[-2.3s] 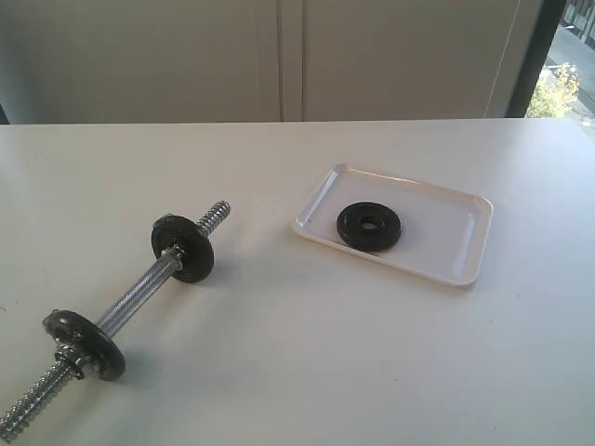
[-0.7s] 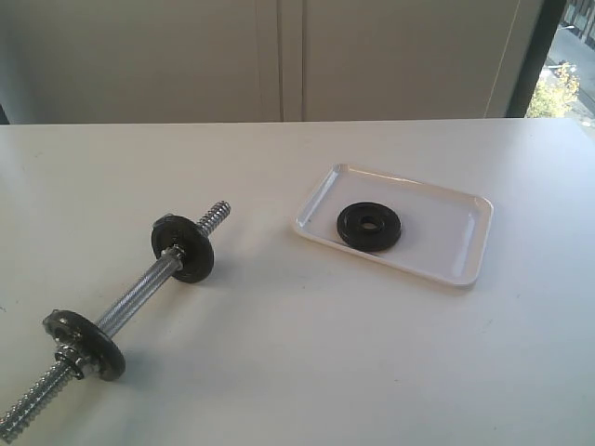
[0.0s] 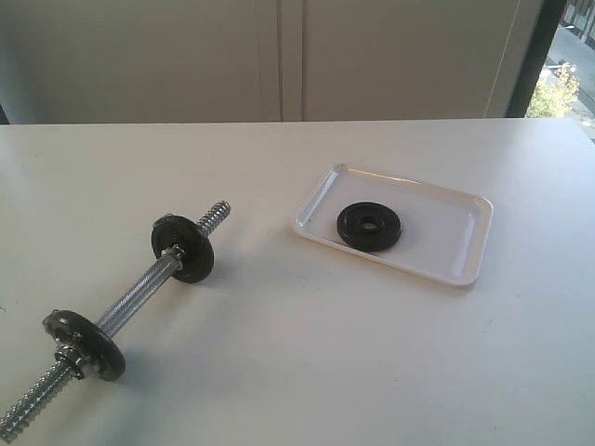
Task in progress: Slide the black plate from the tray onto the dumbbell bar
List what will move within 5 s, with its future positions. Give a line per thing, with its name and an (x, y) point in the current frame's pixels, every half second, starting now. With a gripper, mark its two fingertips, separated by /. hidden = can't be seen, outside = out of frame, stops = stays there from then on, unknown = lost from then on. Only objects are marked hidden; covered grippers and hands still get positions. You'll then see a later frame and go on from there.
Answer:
robot's left gripper: outside outside outside (49, 140)/(53, 141) (110, 180)/(114, 181) (142, 177)/(145, 177) (149, 184)/(167, 187) (144, 192)/(194, 203) (153, 209)/(200, 223) (159, 209)/(204, 225) (160, 207)/(203, 225)

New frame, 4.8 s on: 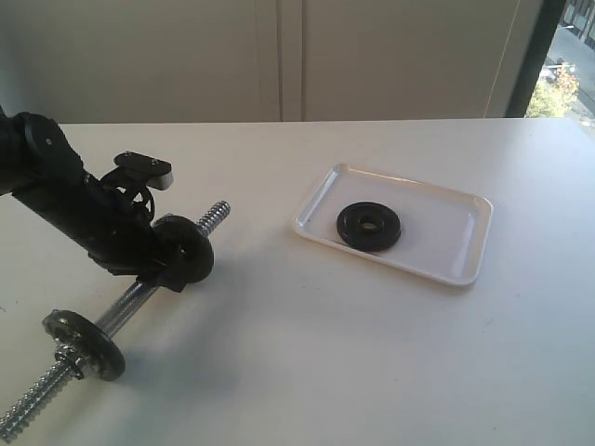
robot's left gripper: (159, 208)/(204, 224) (160, 203)/(203, 222) (161, 202)/(204, 220) (161, 203)/(204, 221) (161, 203)/(204, 221) (164, 214)/(206, 231) (176, 218)/(199, 226) (175, 217)/(197, 225) (168, 207)/(190, 218) (170, 213)/(192, 223) (172, 220)/(192, 232)

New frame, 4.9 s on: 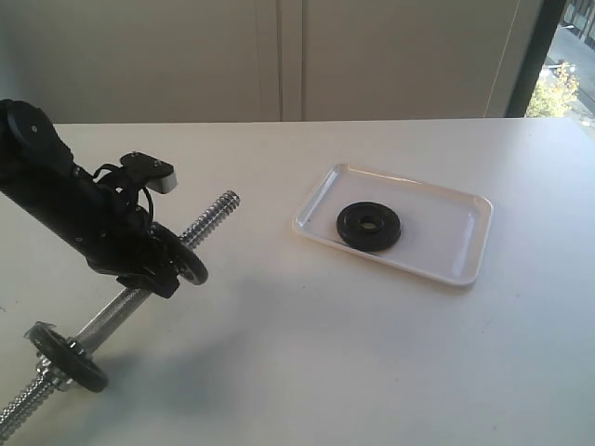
robot's right gripper: outside outside outside outside outside (468, 163)/(469, 163) (367, 167)/(367, 167) (363, 186)/(365, 185) (331, 235)/(388, 201) (333, 221)/(394, 192) (346, 219)/(410, 197)

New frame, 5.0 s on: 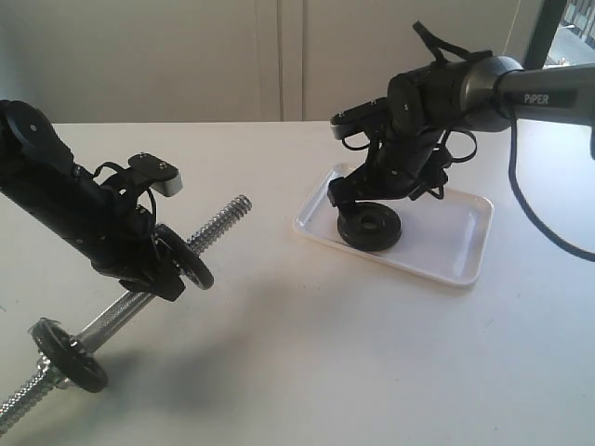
black weight plate: (369, 226) (369, 226) (370, 226) (374, 221) (378, 217) (382, 204) (386, 187) (394, 176) (366, 188) (317, 188) (287, 196)
robot's left gripper: (177, 221)/(196, 234) (177, 221)/(196, 234) (177, 221)/(196, 234) (177, 221)/(196, 234) (177, 221)/(196, 234) (177, 223)/(196, 236) (177, 223)/(196, 236) (177, 224)/(196, 237) (175, 221)/(194, 234) (176, 228)/(194, 243) (177, 232)/(194, 248)
robot's right gripper: (346, 219)/(410, 197) (341, 238)/(404, 219) (338, 241)/(402, 224) (340, 241)/(399, 226) (346, 241)/(406, 226) (352, 207)/(416, 190) (349, 185)/(411, 194) (360, 147)/(406, 184) (343, 158)/(378, 208) (286, 155)/(322, 206) (259, 166)/(298, 215)

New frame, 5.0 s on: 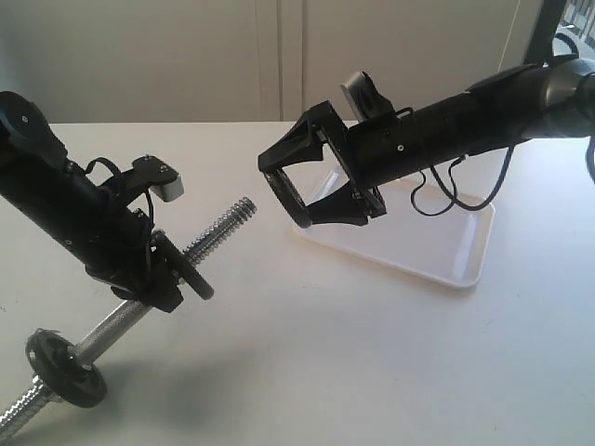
black weight plate: (287, 196) (282, 193) (267, 214) (263, 206) (262, 204) (265, 205) (263, 208) (259, 213) (258, 215) (257, 217) (253, 222)
robot's right gripper: (259, 166)/(298, 215) (253, 165)/(294, 211) (239, 186)/(279, 234) (233, 169)/(267, 225) (233, 172)/(267, 228) (238, 172)/(272, 228) (239, 177)/(274, 232) (232, 182)/(268, 236) (231, 183)/(267, 236) (231, 187)/(269, 239) (220, 194)/(260, 245)

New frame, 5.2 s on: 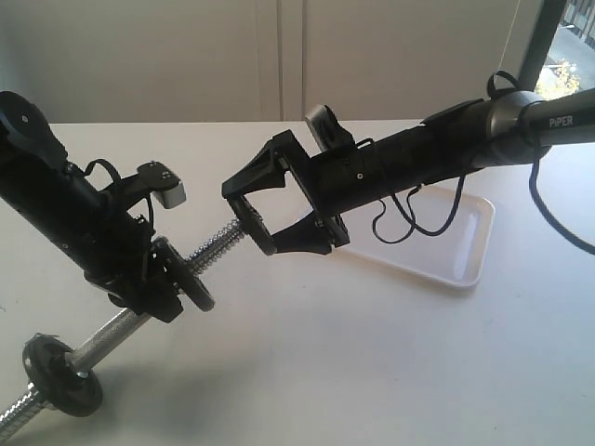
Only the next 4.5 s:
black weight plate: (251, 224) (241, 233) (232, 243) (223, 250) (213, 261) (206, 268) (202, 271) (198, 267) (195, 263) (193, 259)
robot's right gripper: (220, 195)/(259, 245) (205, 206)/(248, 255) (197, 213)/(242, 260) (185, 225)/(232, 269) (170, 238)/(221, 280) (162, 244)/(215, 284) (161, 246)/(214, 286) (155, 255)/(211, 298) (202, 234)/(254, 281) (209, 239)/(262, 284)

